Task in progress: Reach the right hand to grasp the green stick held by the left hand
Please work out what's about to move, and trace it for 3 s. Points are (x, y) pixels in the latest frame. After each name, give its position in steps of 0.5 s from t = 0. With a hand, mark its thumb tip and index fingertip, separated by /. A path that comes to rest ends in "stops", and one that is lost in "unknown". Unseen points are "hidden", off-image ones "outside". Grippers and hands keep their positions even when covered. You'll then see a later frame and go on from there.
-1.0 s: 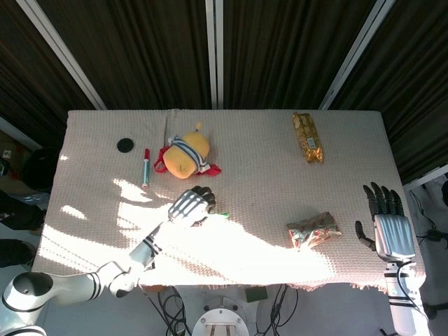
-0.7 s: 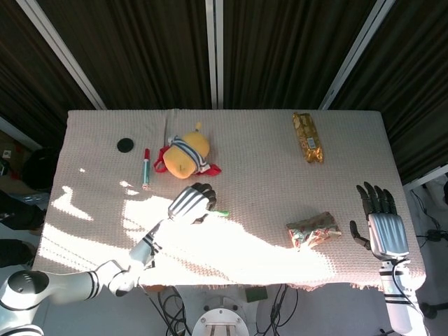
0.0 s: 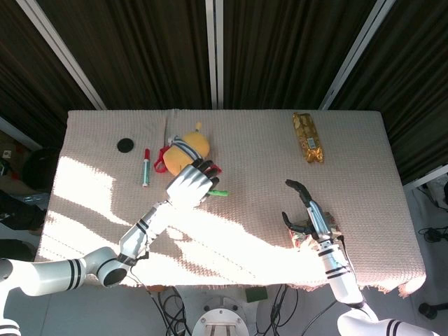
right hand: (283, 212)/(286, 183) (243, 203)/(239, 181) (230, 204)/(223, 185) (228, 203)/(222, 191) (226, 203)/(221, 194) (225, 203)/(223, 197) (226, 203)/(225, 198)

